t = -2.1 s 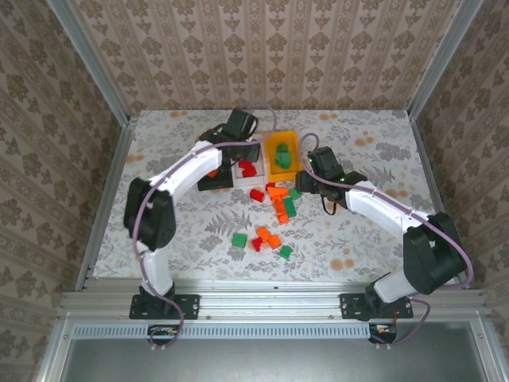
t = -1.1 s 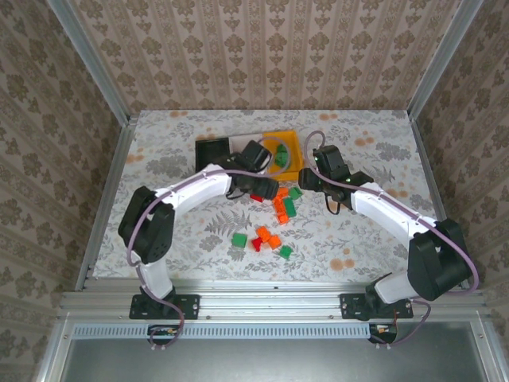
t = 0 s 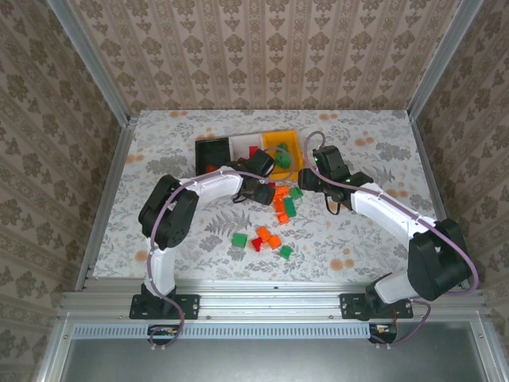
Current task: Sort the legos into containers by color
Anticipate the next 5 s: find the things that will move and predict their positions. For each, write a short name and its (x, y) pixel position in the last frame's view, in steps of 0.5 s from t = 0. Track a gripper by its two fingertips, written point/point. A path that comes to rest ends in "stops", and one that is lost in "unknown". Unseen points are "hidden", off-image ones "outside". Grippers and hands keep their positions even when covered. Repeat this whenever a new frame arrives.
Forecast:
green square lego brick: (239, 240) (239, 240) (239, 240) (239, 240) (239, 240) hidden hidden hidden hidden hidden (279, 149)
robot's left gripper: (250, 191)/(266, 197) (255, 191)/(266, 195) (252, 179)/(263, 184) (239, 155)/(251, 158) (227, 151)/(253, 156) (168, 204)/(191, 190) (173, 213)/(193, 197) (172, 211)/(191, 194) (202, 218)/(220, 205) (206, 214)/(225, 201) (222, 219)/(242, 209)
robot's right gripper: (304, 177)/(321, 177) (304, 177)/(321, 177) (303, 178)/(320, 178) (295, 185)/(312, 185) (266, 214)/(283, 208) (231, 244)/(244, 227) (235, 247)/(242, 236) (243, 211)/(249, 205) (273, 147)/(280, 145) (278, 150)/(293, 146) (285, 206)/(299, 203)

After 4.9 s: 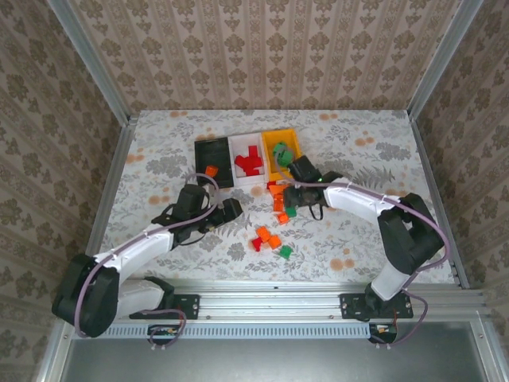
long green lego brick: (289, 207) hidden hidden hidden hidden hidden (287, 143) stops
long orange lego brick: (278, 204) (278, 204) (278, 204) (278, 204) (278, 204) hidden hidden hidden hidden hidden (219, 174)
robot's left gripper: (219, 219)/(239, 209) (224, 217)/(245, 207) (224, 216)/(245, 207) (224, 218)/(245, 208) (239, 210)/(262, 206) (249, 207)/(274, 207) (268, 204)/(288, 208) (272, 207)/(281, 209) (260, 195)/(268, 197) (212, 171)/(220, 171) (207, 165)/(225, 166)
robot's right gripper: (289, 198)/(304, 195) (284, 209)/(298, 206) (293, 209)/(304, 207) (297, 201)/(304, 200) (279, 149)/(287, 149) (278, 148)/(294, 146) (303, 172)/(322, 173) (312, 184)/(329, 186) (311, 183)/(328, 186) (313, 189)/(330, 194) (315, 188)/(331, 193)

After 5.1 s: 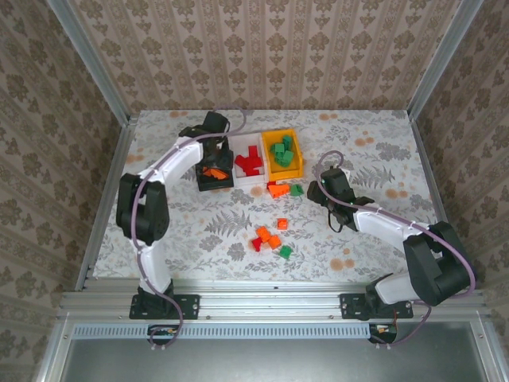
small orange lego brick: (282, 224) hidden hidden hidden hidden hidden hidden (221, 166) stops
robot's left gripper: (208, 164)/(227, 165) (256, 207)/(276, 214) (277, 222)/(296, 229) (275, 221)/(288, 226) (271, 216)/(277, 218) (226, 173)/(233, 173) (214, 160)/(220, 160) (213, 162)/(232, 161) (264, 188)/(281, 193) (270, 187)/(286, 192) (277, 188)/(289, 192)
robot's right gripper: (315, 188)/(331, 193) (315, 189)/(331, 194) (321, 185)/(338, 191) (324, 183)/(341, 190) (323, 184)/(340, 190) (292, 189)/(315, 194) (287, 191)/(311, 195) (290, 189)/(314, 194) (294, 186)/(318, 190) stops

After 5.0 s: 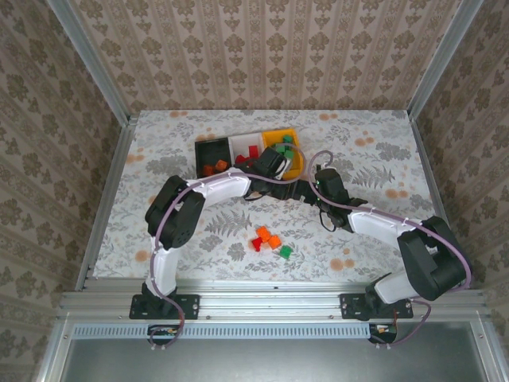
robot's left gripper: (277, 188)/(289, 192) (281, 198)/(292, 201) (287, 195)/(303, 205) (286, 190)/(298, 204) (288, 187)/(297, 200) (290, 193)/(296, 201) (287, 196)/(299, 212) (287, 196)/(298, 209) (292, 204)/(299, 213) (289, 201)/(295, 208) (239, 168)/(248, 173)
robot's right gripper: (295, 186)/(319, 190) (298, 190)/(323, 195) (317, 184)/(341, 193) (338, 184)/(358, 202) (336, 183)/(355, 200) (335, 184)/(355, 200) (334, 184)/(354, 201) (334, 184)/(353, 201) (332, 186)/(352, 203) (324, 181)/(342, 196) (297, 181)/(310, 194)

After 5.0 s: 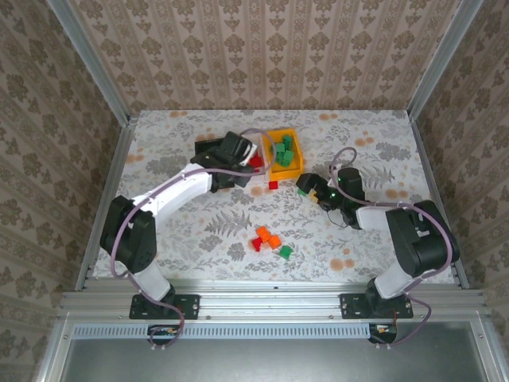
small green lego brick: (303, 190) (303, 190) hidden hidden hidden hidden hidden hidden (291, 148) stops
robot's left gripper: (238, 168)/(247, 173) (214, 164)/(223, 165) (204, 158)/(227, 158) (199, 200)/(223, 197) (196, 212)/(219, 206) (199, 216)/(221, 209) (202, 218)/(222, 208) (202, 221)/(220, 209) (203, 225)/(221, 213) (207, 231)/(227, 220) (212, 228)/(232, 217)
robot's right gripper: (296, 181)/(310, 194) (289, 187)/(309, 194) (280, 193)/(302, 195) (288, 181)/(314, 184) (293, 186)/(313, 188) (301, 189)/(308, 190) (296, 167)/(303, 168) (281, 148)/(292, 149) (276, 163)/(294, 162) (281, 221)/(295, 217) (276, 247)/(291, 238)

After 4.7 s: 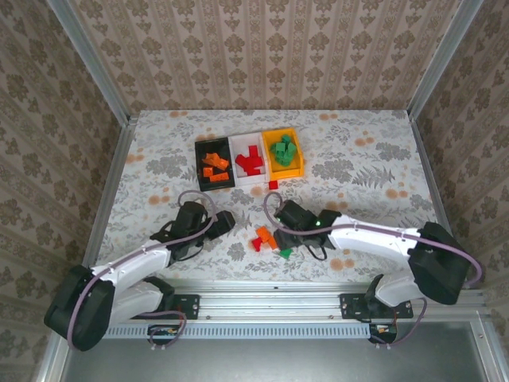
small orange lego brick: (274, 242) hidden hidden hidden hidden hidden (220, 169) stops
robot's left gripper: (210, 230)/(231, 220) (207, 224)/(228, 213) (197, 225)/(217, 213) (192, 226)/(213, 213) (176, 228)/(193, 209) (179, 231)/(195, 211) (192, 224)/(211, 210) (202, 225)/(224, 215) (196, 226)/(217, 214) (190, 228)/(211, 214) (191, 228)/(212, 214)
robot's right gripper: (281, 237)/(298, 230) (273, 248)/(286, 239) (271, 244)/(279, 239) (271, 229)/(278, 224) (223, 171)/(230, 167) (213, 166)/(225, 158) (231, 176)/(245, 168) (261, 231)/(281, 223) (249, 249)/(266, 246) (249, 245)/(258, 243) (244, 234)/(251, 231)

